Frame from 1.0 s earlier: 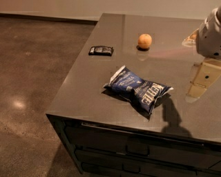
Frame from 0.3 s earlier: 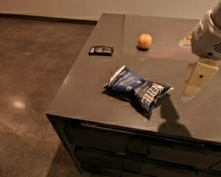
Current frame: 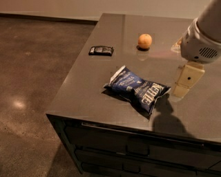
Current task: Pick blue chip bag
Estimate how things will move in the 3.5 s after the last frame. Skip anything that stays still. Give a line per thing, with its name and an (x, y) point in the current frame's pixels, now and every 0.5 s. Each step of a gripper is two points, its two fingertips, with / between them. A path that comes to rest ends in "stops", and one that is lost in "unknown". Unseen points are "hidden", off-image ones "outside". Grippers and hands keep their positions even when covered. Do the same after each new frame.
blue chip bag: (137, 89) (137, 89) (137, 89) (137, 89) (136, 87) (134, 81) (135, 68) (140, 54)
robot gripper: (175, 100)/(172, 49) (159, 103)/(160, 58) (147, 106)/(152, 67) (140, 107)/(147, 73) (135, 102)/(140, 81) (136, 92)/(139, 82) (139, 74)/(142, 70) (145, 58)/(147, 55)

